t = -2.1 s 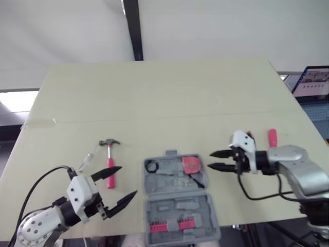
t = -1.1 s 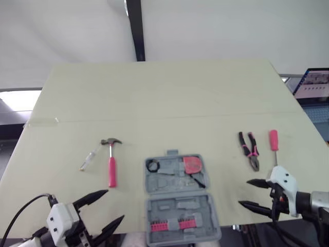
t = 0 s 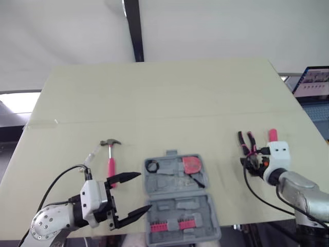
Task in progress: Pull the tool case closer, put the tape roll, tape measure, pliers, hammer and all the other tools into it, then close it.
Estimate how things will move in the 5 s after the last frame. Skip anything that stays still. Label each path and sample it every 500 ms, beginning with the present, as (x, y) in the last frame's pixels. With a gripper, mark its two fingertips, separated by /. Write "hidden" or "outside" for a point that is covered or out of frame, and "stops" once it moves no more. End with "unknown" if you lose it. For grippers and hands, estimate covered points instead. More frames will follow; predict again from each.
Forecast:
pink and black pliers: (249, 151) (249, 151) (249, 151) (237, 150) (207, 159) (182, 174) (169, 181) (166, 183) stops
left gripper: (141, 173)/(152, 205) (140, 175)/(152, 206) (142, 175)/(153, 206) (133, 172)/(145, 201) (118, 174)/(132, 201) (113, 183)/(126, 210) (112, 186)/(125, 214) (113, 187)/(127, 214) (114, 186)/(127, 214) (116, 184)/(130, 212) (117, 184)/(131, 212)
right gripper: (260, 156)/(241, 158) (258, 158)/(240, 160) (254, 158)/(246, 160) (245, 156)/(240, 159) (220, 157)/(218, 165) (195, 170)/(195, 176) (183, 177)/(183, 182) (180, 178)/(180, 186) (180, 175)/(180, 193) (171, 175)/(172, 181) (169, 174)/(170, 177)

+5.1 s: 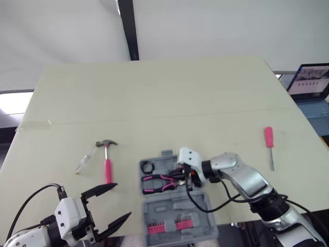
left gripper: (118, 184)/(132, 212) (118, 183)/(132, 211) (118, 183)/(132, 211) (118, 183)/(132, 210) (117, 179)/(132, 204) (106, 186)/(123, 208) (100, 199)/(115, 218) (115, 200)/(123, 211) (129, 201)/(131, 204) (138, 199)/(139, 200) (145, 196)/(147, 198)
right gripper: (168, 173)/(169, 177) (169, 174)/(170, 177) (172, 175)/(173, 178) (171, 175)/(172, 178) (186, 169)/(186, 171) (225, 171)/(222, 181) (242, 184)/(235, 202) (233, 186)/(229, 197) (224, 188)/(223, 191) (216, 189)/(216, 191) (208, 190)/(208, 192)

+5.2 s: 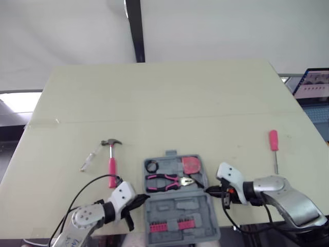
pink and black pliers: (169, 183) (172, 181) (172, 171) (172, 169) (172, 166) (171, 164) stops
grey tool case: (180, 200) (182, 197) (181, 187) (181, 184) (181, 181) (180, 179) stops
black tape roll: (152, 166) (154, 164) (155, 155) (155, 153) (155, 152) (154, 150) stops
pink tape measure: (191, 165) (194, 163) (194, 156) (193, 153) (192, 151) (191, 149) stops
left gripper: (148, 195)/(150, 197) (151, 192)/(153, 194) (151, 182)/(152, 183) (151, 180)/(153, 181) (152, 178)/(153, 179) (151, 175)/(152, 176) (150, 174)/(152, 175) (146, 177)/(148, 178) (129, 184)/(130, 186) (106, 195)/(113, 202) (93, 205)/(112, 222)
right gripper: (205, 190)/(205, 192) (206, 188)/(206, 190) (205, 180)/(205, 182) (204, 176)/(205, 178) (204, 173)/(204, 175) (203, 171)/(203, 172) (202, 169)/(202, 171) (204, 169)/(204, 171) (224, 174)/(224, 176) (247, 180)/(244, 186) (253, 177)/(244, 194)

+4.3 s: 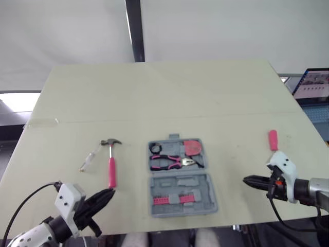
clear tester screwdriver: (89, 157) (89, 157) (89, 157) (89, 157) (89, 157) (89, 157) (90, 156) (81, 155) (97, 167) (135, 185) (159, 181)
left gripper: (114, 189)/(115, 191) (94, 203)/(111, 218) (100, 202)/(118, 219) (77, 175)/(96, 187) (73, 159)/(91, 169) (82, 154)/(97, 162) (87, 155)/(95, 159) (80, 156)/(84, 157) (95, 166)/(99, 169) (132, 183)/(135, 189) (154, 178)/(157, 184)
right gripper: (243, 179)/(243, 181) (253, 181)/(246, 194) (245, 164)/(238, 186) (237, 157)/(233, 180) (236, 156)/(232, 178) (238, 156)/(231, 178) (238, 157)/(231, 178) (241, 158)/(235, 181) (242, 160)/(238, 184) (242, 163)/(238, 187) (240, 164)/(236, 189)

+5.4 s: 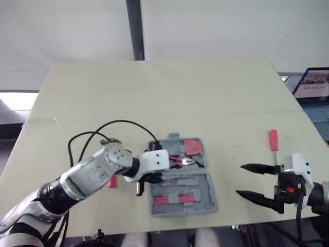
clear tester screwdriver: (170, 177) (174, 175) (176, 174) (176, 176) (176, 178) stops
left gripper: (162, 174)/(164, 180) (168, 172)/(170, 178) (173, 171)/(174, 177) (174, 172)/(175, 181) (176, 172)/(177, 186) (176, 173)/(177, 186) (175, 175)/(177, 183) (174, 177)/(176, 180) stops
right gripper: (240, 166)/(235, 191) (249, 173)/(245, 200) (249, 174)/(245, 201) (248, 175)/(244, 201) (247, 176)/(243, 202) (247, 175)/(243, 201) (248, 174)/(244, 200) (250, 173)/(245, 198) (251, 173)/(246, 199) (253, 174)/(248, 199) (255, 174)/(250, 200)

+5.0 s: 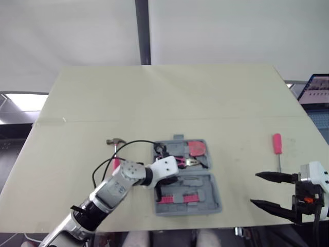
left gripper: (177, 178)/(178, 180) (179, 178)/(180, 181) (180, 181)/(182, 183) (159, 180)/(165, 189) (138, 180)/(147, 195) (116, 180)/(130, 201) (95, 202)/(112, 222) (93, 193)/(113, 205) (84, 182)/(106, 182) (97, 166)/(116, 165) (107, 153)/(124, 151)
right gripper: (255, 174)/(250, 200) (256, 176)/(250, 202) (256, 176)/(250, 202) (252, 177)/(247, 202) (248, 177)/(244, 202) (245, 178)/(241, 202) (247, 180)/(242, 204) (244, 170)/(239, 195) (239, 159)/(236, 187) (239, 156)/(236, 184) (239, 154)/(235, 182)

